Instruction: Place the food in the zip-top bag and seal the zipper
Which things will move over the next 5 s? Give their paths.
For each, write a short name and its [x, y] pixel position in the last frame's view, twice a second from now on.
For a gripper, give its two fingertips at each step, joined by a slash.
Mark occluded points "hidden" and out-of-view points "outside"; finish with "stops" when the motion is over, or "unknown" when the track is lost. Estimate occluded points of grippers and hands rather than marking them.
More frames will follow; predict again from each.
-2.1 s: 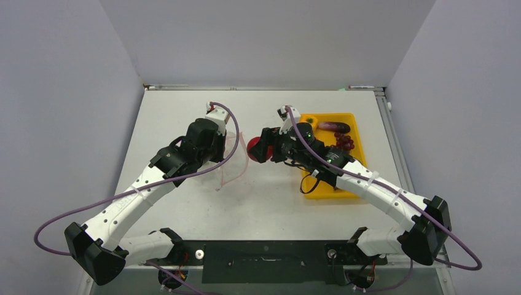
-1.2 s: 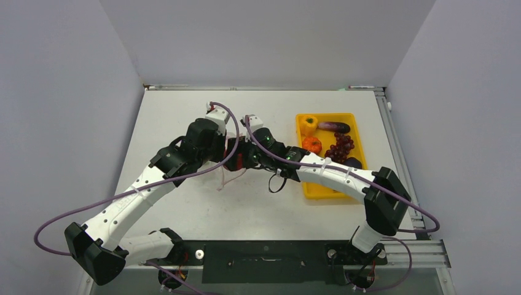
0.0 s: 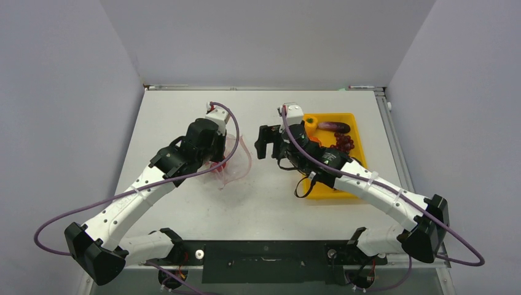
plump dark purple eggplant: [350, 171] [350, 171] [350, 171] [350, 171] [350, 171] [350, 168] [339, 154] [302, 147] [266, 158] [247, 161] [238, 162]
robot's right gripper: [256, 144]/[279, 139] [298, 144]/[322, 145] [325, 154]/[347, 162] [336, 166]/[356, 177] [336, 172]/[356, 185] [343, 168]/[354, 176] [333, 150]/[345, 156] [297, 151]/[308, 150] [262, 166]/[272, 161] [242, 171]/[252, 165] [232, 171]/[242, 166]

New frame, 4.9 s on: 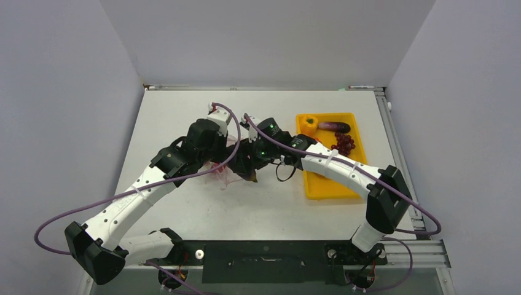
clear zip-top bag: [225, 161] [225, 161] [227, 161] [228, 162] [228, 162] [226, 163] [226, 159] [234, 149] [244, 139] [251, 168] [243, 145]
red round fruit: [217, 163] [215, 162] [218, 158] [220, 157] [220, 157] [219, 157] [220, 155] [232, 152] [248, 149] [255, 162] [240, 145]
plump dark purple eggplant: [240, 162] [235, 162] [229, 170] [229, 172] [228, 172] [226, 173] [226, 169] [233, 161] [249, 160] [252, 184] [245, 166]
light green vegetable: hidden hidden hidden hidden hidden hidden hidden [228, 149] [241, 151] [244, 164] [249, 155]
robot's left gripper: [226, 149]/[226, 149] [227, 150]/[227, 150] [227, 150]/[227, 150] [229, 151]/[229, 151] [229, 151]/[229, 151] [229, 151]/[229, 151] [226, 149]/[226, 149] [220, 145]/[220, 145] [220, 137]/[220, 137] [233, 165]/[233, 165] [223, 138]/[223, 138]
robot's right gripper: [234, 171]/[244, 165] [225, 165]/[240, 161] [224, 158]/[244, 154] [236, 155]/[256, 151] [244, 162]/[259, 159] [247, 161]/[248, 161] [244, 150]/[244, 150] [248, 130]/[248, 130] [253, 105]/[254, 105] [265, 145]/[266, 145] [260, 113]/[260, 113]

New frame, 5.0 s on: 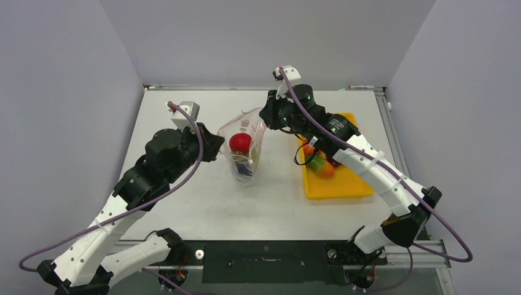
clear zip-top bag: [243, 143] [248, 159] [246, 148] [247, 153] [238, 149] [232, 152] stops
red round fruit: [240, 143] [242, 155] [238, 153] [238, 156] [229, 154] [221, 159] [218, 161] stops
plump dark purple eggplant: [244, 165] [250, 176] [246, 173] [245, 175] [234, 173] [225, 178] [222, 179] stops
light green vegetable: [248, 155] [252, 152] [249, 151] [251, 154] [240, 153] [233, 157] [230, 158] stops
robot's left gripper: [223, 138]/[223, 138] [232, 160]/[232, 160] [226, 137]/[226, 137] [229, 142]/[229, 142] [217, 130]/[217, 130] [216, 137]/[216, 137] stops
robot's right gripper: [260, 113]/[261, 113] [261, 137]/[261, 137] [260, 115]/[260, 115] [261, 125]/[261, 125] [257, 117]/[257, 117] [254, 127]/[255, 127] [254, 120]/[270, 116] [288, 115]/[311, 114] [308, 130]/[330, 133] [305, 137]/[327, 142] [305, 139]/[325, 145]

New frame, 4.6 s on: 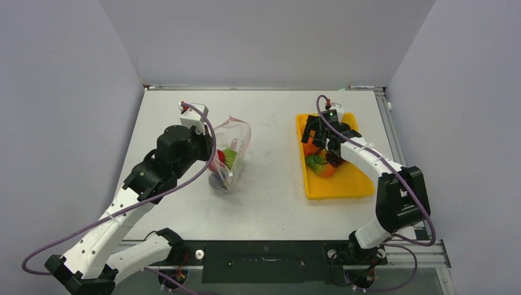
small orange pumpkin: [312, 145] [312, 145] [312, 144] [312, 142] [306, 128] [277, 118] [247, 122] [233, 131] [232, 139] [232, 157] [235, 163]
robot's right gripper: [305, 138]/[326, 143] [304, 140]/[325, 146] [305, 142]/[323, 147] [308, 140]/[323, 145] [299, 123]/[316, 127] [273, 115]/[289, 112] [236, 128]/[251, 117] [225, 135]/[240, 123] [224, 144]/[240, 131] [223, 144]/[245, 128] [239, 128]/[264, 115]

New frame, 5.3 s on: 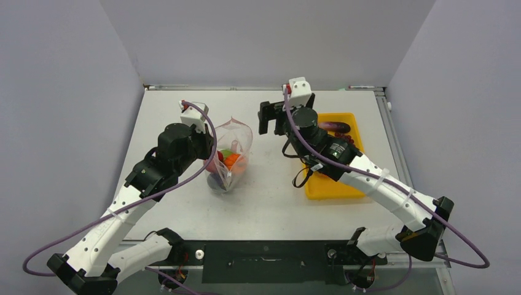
yellow bell pepper: hidden [309, 125] [309, 125] [309, 125] [309, 125] [309, 124] [313, 115] [302, 103] [279, 102] [246, 120] [234, 133]
robot's right gripper: [260, 112]/[288, 106] [298, 113]/[321, 115] [301, 123]/[321, 127] [299, 120]/[319, 123] [299, 119]/[319, 123] [303, 119]/[317, 122] [305, 110]/[320, 113] [298, 95]/[314, 97] [277, 98]/[291, 95] [239, 124]/[252, 115] [226, 137]/[240, 128]

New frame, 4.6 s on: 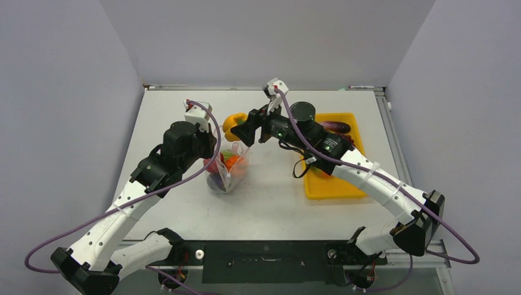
clear zip-top bag: [230, 155] [230, 155] [230, 156] [230, 156] [230, 156] [230, 156] [233, 154] [240, 148] [237, 154] stops
red round fruit: [214, 163] [214, 163] [214, 164] [214, 164] [214, 164] [214, 164] [217, 162] [230, 153] [223, 163] stops
plump dark purple eggplant: [220, 180] [220, 180] [221, 181] [221, 181] [221, 181] [221, 181] [226, 179] [243, 171] [234, 179] stops
small orange pumpkin: [236, 165] [237, 166] [239, 167] [239, 167] [239, 167] [239, 167] [243, 163] [252, 154] [249, 163] stops
yellow bell pepper: [235, 127] [234, 135] [232, 144] [231, 149] [231, 150] [230, 150] [231, 148] [237, 141] [232, 149] stops
robot's right gripper: [233, 128]/[246, 118] [225, 139]/[239, 129] [226, 138]/[241, 129] [223, 137]/[244, 126] [232, 126]/[254, 116] [239, 132]/[259, 126] [248, 128]/[248, 128] [248, 120]/[248, 120] [252, 126]/[253, 126] [253, 123]/[266, 119] [283, 121]/[303, 118]

